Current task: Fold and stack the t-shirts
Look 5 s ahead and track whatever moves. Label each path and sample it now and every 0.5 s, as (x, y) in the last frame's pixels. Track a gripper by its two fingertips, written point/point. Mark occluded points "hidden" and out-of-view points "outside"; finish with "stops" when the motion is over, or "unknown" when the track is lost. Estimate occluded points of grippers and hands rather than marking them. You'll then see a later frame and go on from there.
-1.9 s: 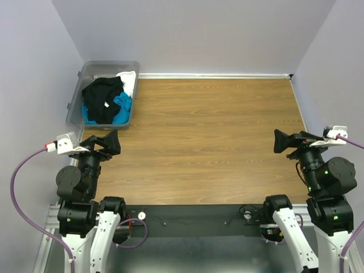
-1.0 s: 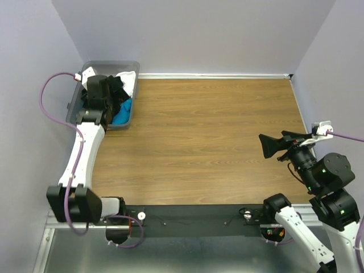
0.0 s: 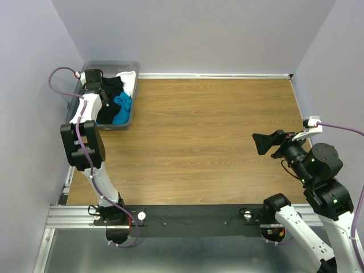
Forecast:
black t-shirt: (103, 99) (121, 74) (170, 90) (240, 117) (241, 137) (219, 145) (217, 145) (216, 144) (216, 139) stops
robot's left gripper: (102, 104)/(102, 104) (121, 58)/(121, 58) (200, 41)/(200, 41) (247, 42)/(247, 42) (217, 52)/(217, 52) (182, 72)/(199, 73) (159, 105)/(176, 105) (155, 120)/(172, 120) (151, 123)/(169, 123) (154, 123)/(171, 123) (157, 124)/(174, 124)
robot's right gripper: (253, 132)/(272, 132) (252, 132)/(271, 132) (254, 131)/(274, 131) (261, 129)/(281, 131) (258, 128)/(277, 130) (235, 131)/(253, 134) (221, 167)/(232, 170) (209, 163)/(220, 165) (193, 125)/(206, 127) (216, 153)/(230, 155) (224, 175)/(234, 177)

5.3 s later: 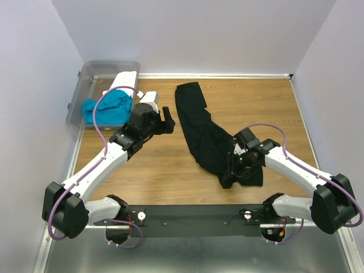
black t-shirt: (214, 140) (218, 123) (222, 106) (223, 103) (223, 107) (222, 107) (217, 106) (213, 87) (216, 71) (213, 108) (209, 118)
robot's left gripper: (158, 124)/(174, 124) (159, 124)/(175, 124) (171, 130)/(188, 132) (207, 148)/(222, 156) (227, 150)/(238, 158) (230, 154)/(230, 154) (154, 116)/(154, 116) (128, 70)/(128, 70) (106, 29)/(106, 29) (139, 70)/(139, 70) (150, 91)/(150, 91)
robot's right gripper: (223, 180)/(232, 182) (215, 156)/(215, 156) (241, 54)/(241, 54) (250, 76)/(250, 76) (252, 84)/(252, 84) (253, 85)/(253, 85) (284, 82)/(284, 82) (303, 64)/(303, 64) (330, 32)/(330, 32) (312, 72)/(312, 72) (297, 92)/(297, 92)

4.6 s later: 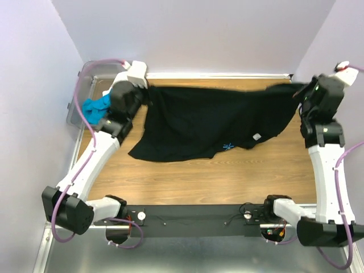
black t-shirt: (213, 120) (208, 118) (217, 46) (209, 95) (206, 126) (208, 129) (206, 128) (203, 128) stops
robot's left gripper: (149, 89)/(149, 89) (147, 70)/(147, 70) outside (148, 102)/(148, 102) (150, 142)/(166, 141) (160, 139)/(166, 138) (158, 142)/(161, 141) (149, 132)/(154, 131) (151, 129)/(166, 129) (139, 131)/(154, 131) (137, 128)/(152, 128)
robot's right gripper: (306, 85)/(306, 85) (296, 80)/(296, 80) (343, 7)/(343, 7) (287, 106)/(287, 106) (274, 139)/(283, 152) (260, 141)/(267, 148) (253, 150)/(261, 157) (250, 154)/(258, 163) (251, 145)/(258, 150) (245, 148)/(252, 151) (245, 153)/(247, 154)

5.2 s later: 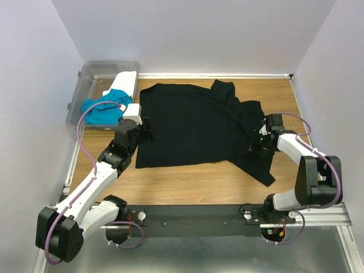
black t-shirt: (202, 127) (202, 129) (202, 131) (202, 132) (203, 132) (203, 133) (204, 134) (204, 134) (205, 135) (206, 138) (208, 142)
robot's left gripper: (137, 128)/(152, 128) (136, 128)/(152, 128) (136, 128)/(152, 128) (136, 128)/(152, 128) (136, 128)/(152, 128) (137, 128)/(152, 128) (138, 128)/(154, 128) (144, 136)/(159, 135) (149, 146)/(162, 145) (148, 154)/(161, 152) (151, 136)/(166, 134)
robot's right gripper: (246, 154)/(246, 154) (240, 175)/(240, 175) (231, 186)/(241, 194) (237, 164)/(248, 169) (233, 183)/(237, 185) (224, 188)/(228, 189) (210, 174)/(218, 176) (243, 141)/(252, 146) (260, 151)/(268, 158) (271, 159)/(276, 169) (266, 123)/(272, 131)

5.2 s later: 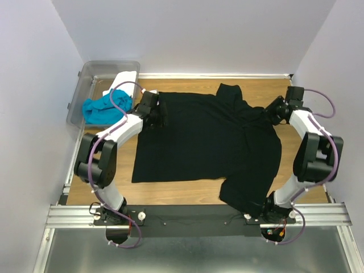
black t-shirt: (208, 144) (208, 144) (210, 151) (210, 155) stops
robot's left gripper: (154, 126)/(168, 123) (151, 126)/(165, 123) (151, 139)/(163, 137) (148, 137)/(163, 135) (151, 129)/(166, 128) (150, 133)/(165, 132) (148, 136)/(164, 135) stops
robot's right gripper: (261, 112)/(266, 119) (264, 120)/(268, 127) (271, 135)/(276, 144) (259, 112)/(268, 119) (247, 95)/(253, 97) (236, 97)/(242, 98) (237, 101)/(237, 101) (221, 115)/(229, 114) (228, 95)/(235, 94) (224, 103)/(230, 102) (227, 106)/(227, 106)

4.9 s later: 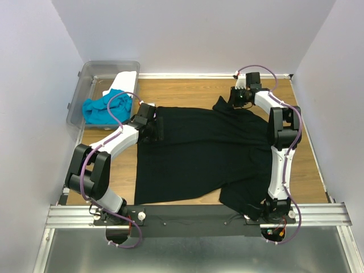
black t-shirt: (210, 156) (211, 154) (212, 152) (212, 152) (212, 153) (212, 153) (213, 153) (214, 153) (217, 152) stops
robot's left gripper: (148, 139)/(163, 137) (148, 139)/(163, 137) (148, 139)/(163, 137) (151, 140)/(165, 139) (150, 141)/(163, 140) (149, 144)/(161, 143) (149, 145)/(164, 143) (155, 126)/(169, 124) (156, 126)/(170, 124) (152, 119)/(166, 117) (153, 112)/(165, 110)
robot's right gripper: (226, 106)/(228, 105) (233, 98)/(233, 98) (237, 95)/(242, 94) (237, 99)/(242, 99) (242, 103)/(242, 103) (263, 103)/(263, 103) (265, 98)/(270, 100) (260, 115)/(264, 118) (276, 123)/(279, 127) (276, 114)/(283, 120) (254, 107)/(260, 110)

